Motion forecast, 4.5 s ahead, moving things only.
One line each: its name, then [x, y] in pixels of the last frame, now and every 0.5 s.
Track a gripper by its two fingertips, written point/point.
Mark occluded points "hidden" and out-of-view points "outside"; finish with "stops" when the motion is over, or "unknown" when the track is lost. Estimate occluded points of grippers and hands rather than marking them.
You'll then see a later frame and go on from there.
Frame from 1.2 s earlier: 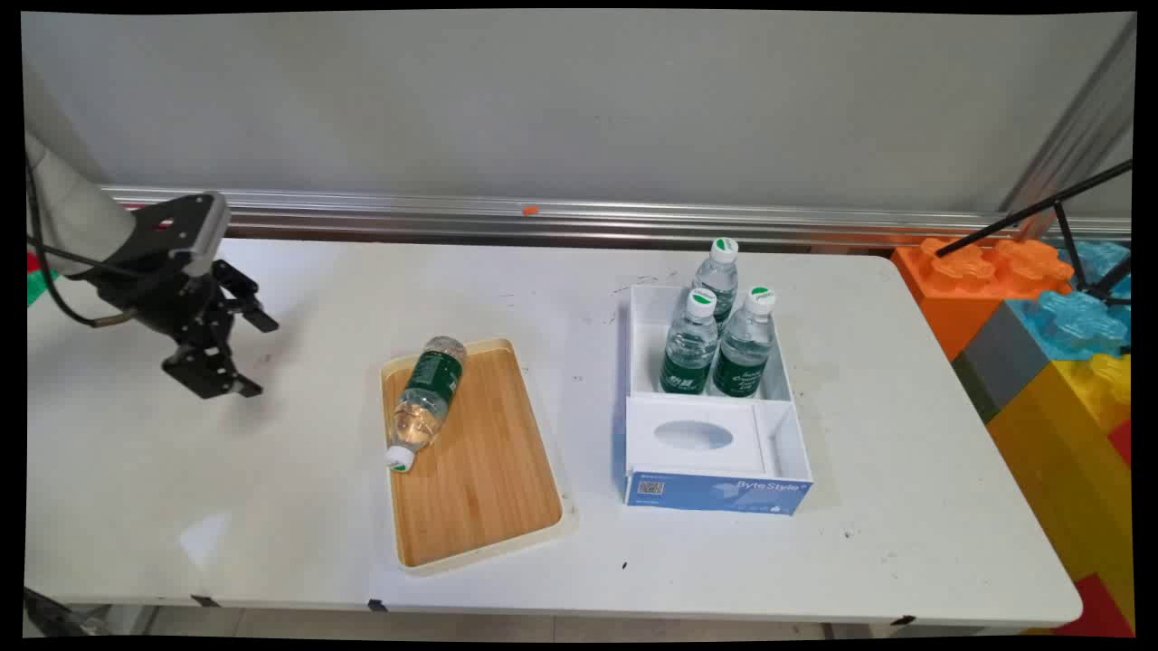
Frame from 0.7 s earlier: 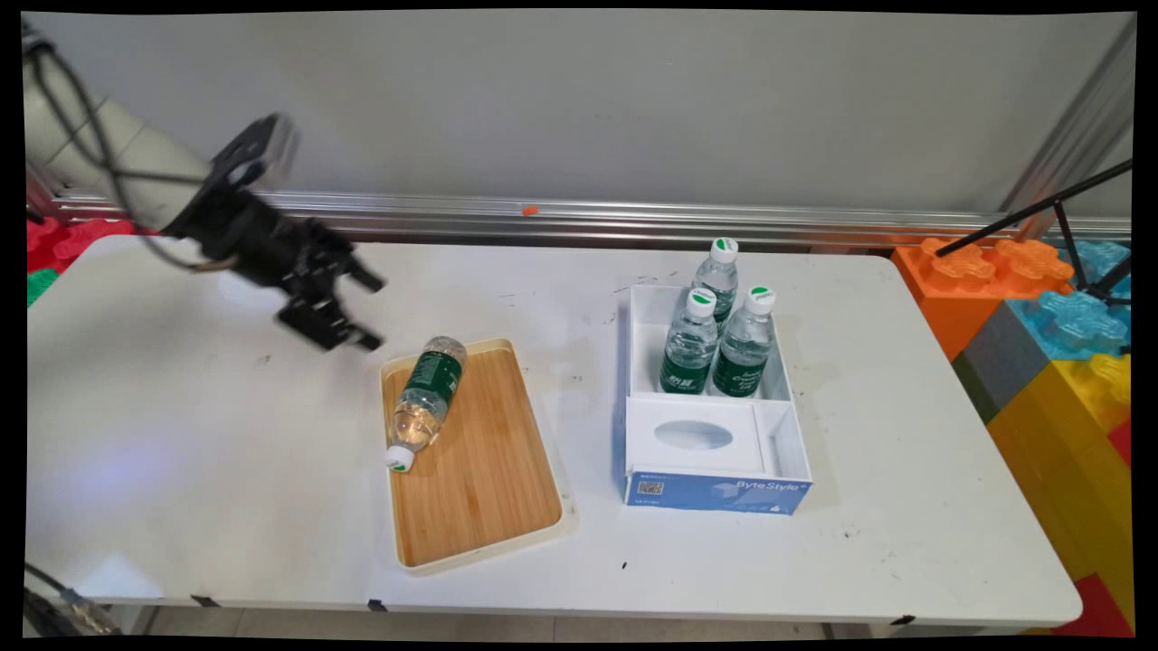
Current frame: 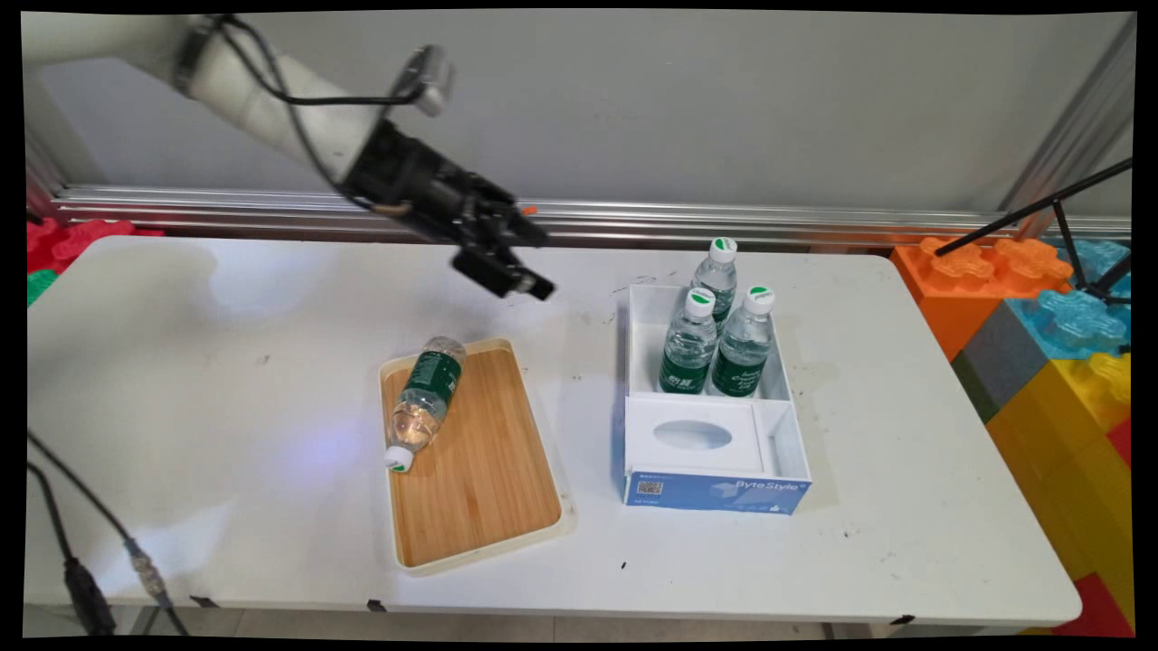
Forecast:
clear water bottle with green label: [689, 349] [689, 349] [689, 349] [689, 349] [688, 351] [696, 310] [660, 281] [588, 309] [544, 387] [537, 430]
black robot gripper: [550, 293]/[545, 239] [631, 322]/[622, 269] [682, 351]/[675, 298] [699, 365]/[693, 314] [704, 363]/[697, 324] [713, 322]/[703, 281] [678, 291]/[669, 248] [602, 322]/[600, 274] [553, 404]/[557, 353] [546, 448]/[552, 396]

